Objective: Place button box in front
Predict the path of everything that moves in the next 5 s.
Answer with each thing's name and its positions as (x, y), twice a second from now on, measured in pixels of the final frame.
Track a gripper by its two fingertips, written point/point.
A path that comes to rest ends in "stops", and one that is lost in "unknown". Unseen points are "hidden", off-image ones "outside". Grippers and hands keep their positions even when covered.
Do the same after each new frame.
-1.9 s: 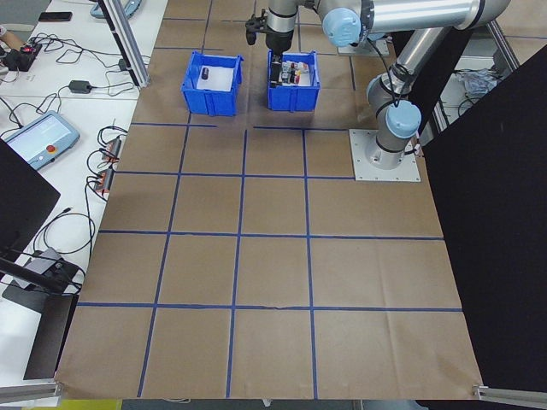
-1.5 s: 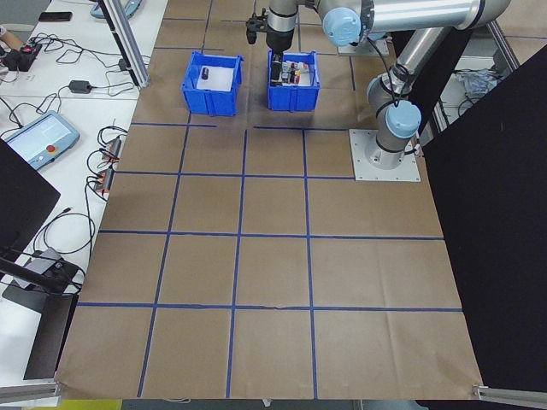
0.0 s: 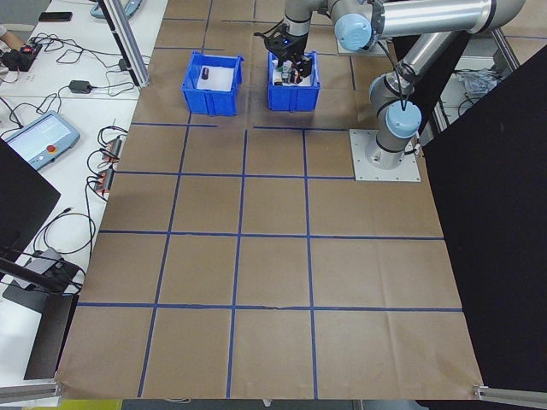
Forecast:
robot's left gripper: (299, 82)/(281, 68) (322, 73)/(299, 67) (335, 67)/(313, 65) (335, 70)/(313, 69) (331, 70)/(310, 69) (330, 71)/(309, 69) (329, 72)/(309, 70) (328, 72)/(308, 71) (324, 74)/(303, 72) (321, 78)/(301, 77) (308, 81)/(305, 81)
robot's right gripper: outside outside outside outside outside outside outside outside (233, 17)/(219, 7) (237, 54)/(219, 46) (246, 73)/(226, 69)

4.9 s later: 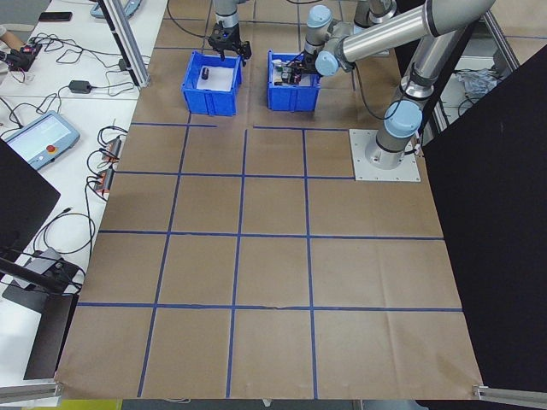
blue bin with buttons: (293, 81) (289, 78) (286, 75) (287, 82) (279, 92) (260, 99) (242, 106) (224, 93) (206, 78) (194, 69) (197, 74)
blue bin with white liner: (212, 84) (212, 84) (212, 84) (209, 83) (210, 68) (214, 42) (218, 15) (235, 9) (254, 5) (268, 2) (273, 1)
robot's left gripper: (309, 82)/(305, 82) (305, 75)/(305, 75) (308, 70)/(308, 70) (313, 82)/(313, 82) (311, 95)/(311, 95) (296, 106)/(296, 106) (263, 103)/(263, 103) (237, 83)/(237, 83) (222, 69)/(221, 69) (223, 62)/(210, 59) (227, 58)/(206, 53)
robot's right gripper: (245, 71)/(225, 67) (250, 81)/(230, 79) (238, 87)/(229, 85) (231, 80)/(231, 80) (226, 57)/(226, 57) (225, 26)/(225, 26) outside outside outside stops

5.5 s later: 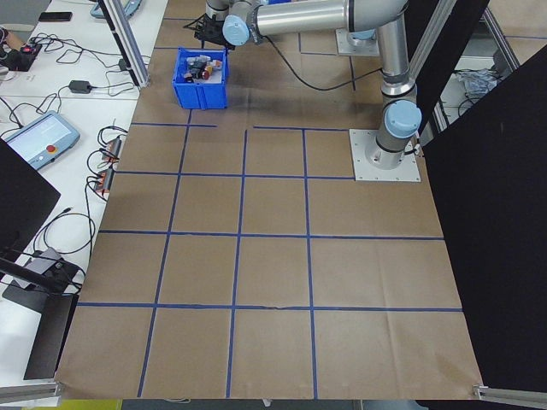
blue bin with white liner: (279, 0) (277, 18) (277, 34) (278, 48) (280, 61) (283, 66) (285, 70) stops
robot's left gripper: (226, 56)/(205, 48) (232, 66)/(213, 54) (256, 64)/(248, 50) (277, 61)/(278, 45) stops
robot's right gripper: outside (292, 10)/(292, 10) (296, 30)/(296, 30) (299, 48)/(299, 48) (300, 58)/(300, 58) (312, 61)/(292, 57) (312, 61)/(292, 56) (310, 43)/(289, 39) (291, 15)/(273, 6) outside outside

